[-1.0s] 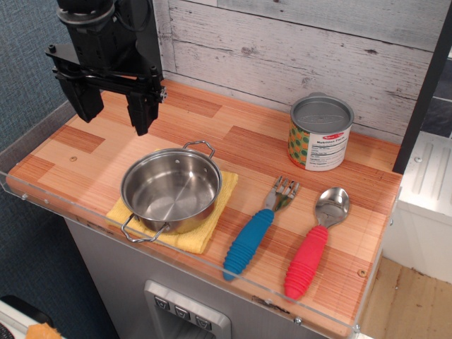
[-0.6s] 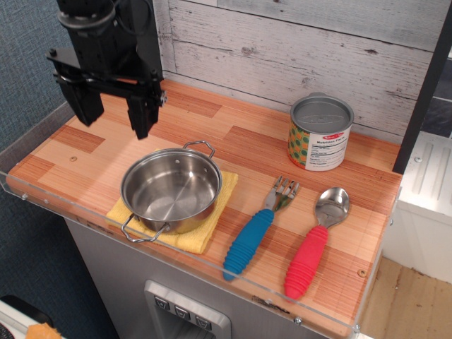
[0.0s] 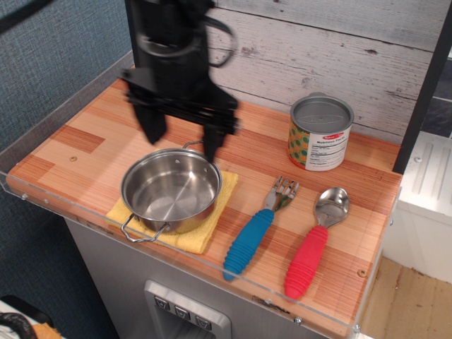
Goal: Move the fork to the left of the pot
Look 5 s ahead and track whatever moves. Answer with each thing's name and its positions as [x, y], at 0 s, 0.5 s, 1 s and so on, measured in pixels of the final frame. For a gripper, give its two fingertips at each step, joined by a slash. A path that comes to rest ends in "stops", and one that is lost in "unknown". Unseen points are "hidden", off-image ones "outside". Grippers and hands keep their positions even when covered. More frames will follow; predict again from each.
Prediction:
fork with blue handle: [259, 226] [259, 226] [259, 226] [259, 226] [259, 226] [259, 226] [261, 226] [253, 211] [235, 189] [177, 170] [118, 151]
black robot gripper: [154, 144]/[209, 161] [205, 178]/[260, 201] [232, 198]/[285, 223] [240, 206]/[287, 231] [243, 216]/[287, 241] [242, 224]/[280, 246] [253, 225]/[273, 238] [243, 209]/[267, 222] [224, 187]/[249, 199] [168, 168]/[192, 179] [113, 149]/[136, 159]

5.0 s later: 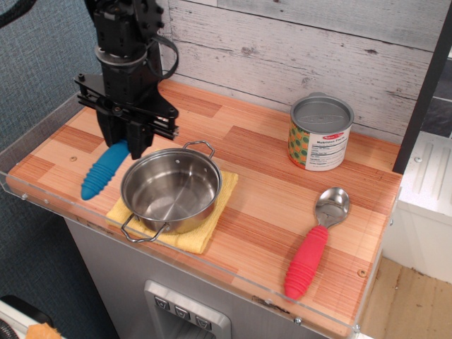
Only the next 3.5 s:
fork with blue handle: [118, 151] [108, 150] [102, 154] [105, 160] stops
black robot gripper: [113, 149]/[136, 159] [103, 147]/[123, 157] [96, 153]/[114, 162] [95, 158]/[116, 168] [88, 157]/[121, 172] [80, 142]/[122, 159] [86, 122]/[131, 137] [125, 99]/[172, 113]

